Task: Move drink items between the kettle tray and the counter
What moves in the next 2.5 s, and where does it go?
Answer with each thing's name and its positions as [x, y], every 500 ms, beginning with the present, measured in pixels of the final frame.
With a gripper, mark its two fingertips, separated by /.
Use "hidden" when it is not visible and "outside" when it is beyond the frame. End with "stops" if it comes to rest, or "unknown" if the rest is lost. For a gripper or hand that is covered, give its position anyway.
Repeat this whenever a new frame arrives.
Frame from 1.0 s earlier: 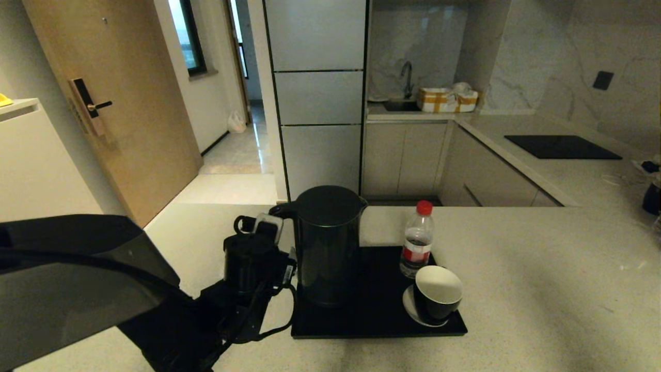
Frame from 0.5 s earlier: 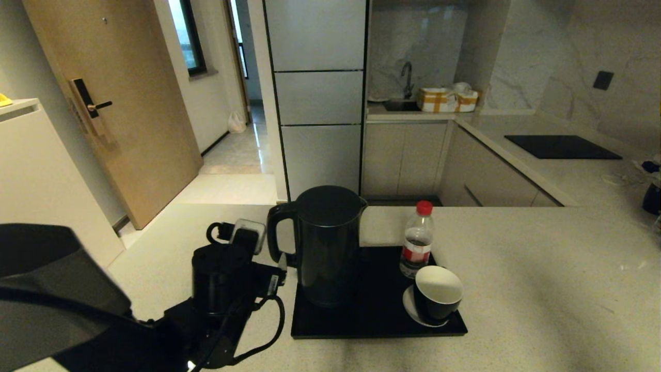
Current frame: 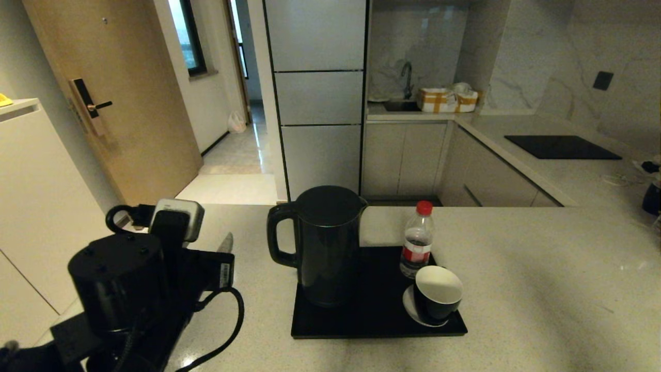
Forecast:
robot's left gripper: [195, 225]/[229, 229] outside outside outside outside outside

